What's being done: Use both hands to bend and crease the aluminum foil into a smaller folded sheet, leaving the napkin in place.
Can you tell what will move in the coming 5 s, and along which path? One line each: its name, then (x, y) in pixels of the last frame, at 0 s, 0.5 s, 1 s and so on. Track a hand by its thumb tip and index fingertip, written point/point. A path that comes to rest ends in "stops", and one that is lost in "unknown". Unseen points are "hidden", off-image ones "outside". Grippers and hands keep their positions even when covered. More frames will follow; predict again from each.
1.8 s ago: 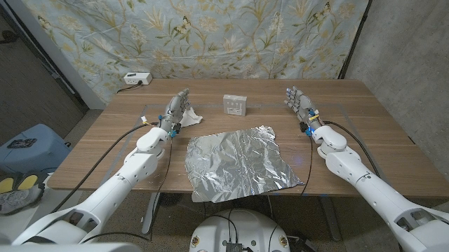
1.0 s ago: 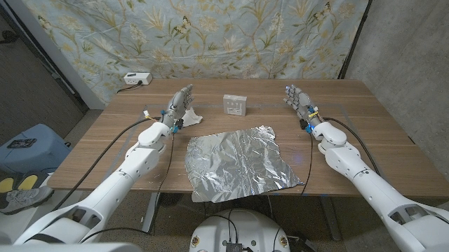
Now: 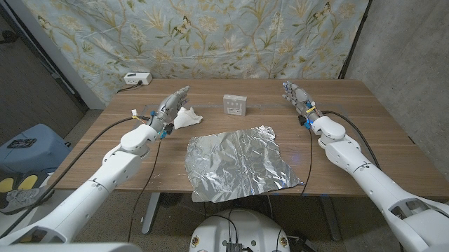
left robot hand: (183, 93)/(189, 87) (186, 95)/(190, 89) (188, 102)/(192, 95) (190, 109)/(194, 100) (192, 115)/(195, 105) (194, 121)/(196, 110) (194, 127)/(196, 114) (195, 133)/(198, 122) (195, 140)/(200, 130) (195, 144)/(201, 137) (195, 150)/(202, 143)

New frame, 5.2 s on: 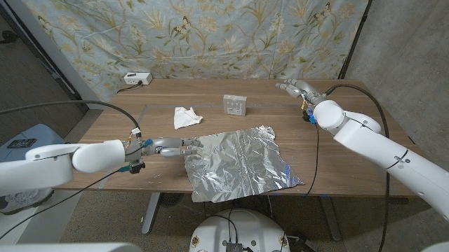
left robot hand: (196, 152)/(203, 146) (195, 155)/(202, 149) (193, 157)/(200, 151) (193, 159)/(199, 155) (193, 160)/(198, 157) (192, 160)/(196, 157) stops
right robot hand: (281, 87)/(276, 85) (279, 91)/(275, 91) (278, 94)/(273, 95) (276, 96)/(271, 97) (275, 96)/(270, 98) (274, 98)/(269, 100) (273, 101)/(268, 103) (271, 105)/(266, 108) (267, 109)/(263, 112) (266, 112)/(263, 116) (267, 115)/(264, 120)

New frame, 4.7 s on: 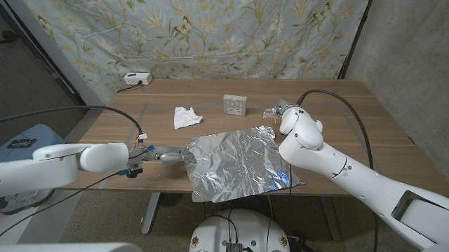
right robot hand: (267, 113)/(263, 118) (267, 116)/(264, 121) (268, 119)/(265, 124) (269, 122)/(266, 127) (270, 124)/(267, 129) (271, 125)/(268, 130) (270, 126)/(268, 131) stops

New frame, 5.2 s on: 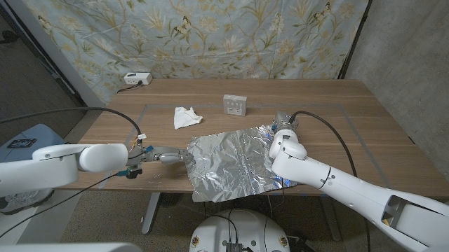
right robot hand: (272, 130)/(271, 132) (271, 130)/(270, 132) (270, 128)/(270, 131) (269, 126)/(269, 129) (268, 124)/(268, 127) (266, 121)/(266, 124) (264, 118)/(264, 121) (260, 115)/(260, 118) (256, 112)/(256, 115) (251, 110)/(251, 113) (245, 108)/(245, 111)

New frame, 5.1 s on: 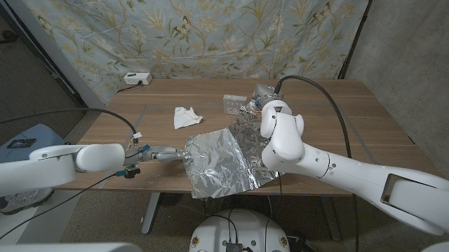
aluminum foil sheet: (234, 155) (234, 155) (234, 154) (233, 153) (231, 153) (229, 155) (226, 155) (225, 154) (223, 154) (221, 155) (216, 158)
right robot hand: (244, 108)/(244, 111) (241, 107)/(241, 110) (236, 105)/(236, 108) (232, 102)/(232, 105) (229, 101)/(229, 104) (227, 101)/(227, 104) (223, 102)/(224, 105) (220, 103)/(221, 106) (218, 103)/(218, 106) (213, 105)/(214, 108) (203, 110)/(204, 112)

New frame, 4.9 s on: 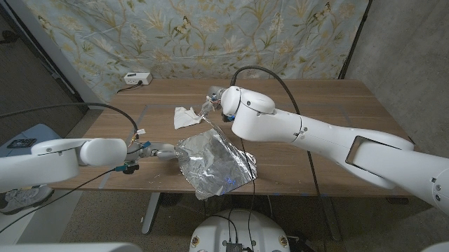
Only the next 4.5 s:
left robot hand: (187, 154)/(190, 153) (187, 154)/(190, 153) (187, 154)/(190, 153) (187, 154)/(190, 153) (187, 153)/(190, 153) (187, 151)/(191, 151) (187, 149)/(192, 150) (187, 146)/(193, 149) (188, 144)/(194, 145) (190, 140)/(195, 138)
right robot hand: (204, 109)/(206, 111) (196, 114)/(199, 116) (192, 119)/(194, 121) (189, 122)/(191, 124) (187, 124)/(190, 126) (189, 125)/(192, 127) (191, 126)/(194, 127) (194, 124)/(197, 126) (198, 123)/(201, 125) (201, 122)/(205, 124)

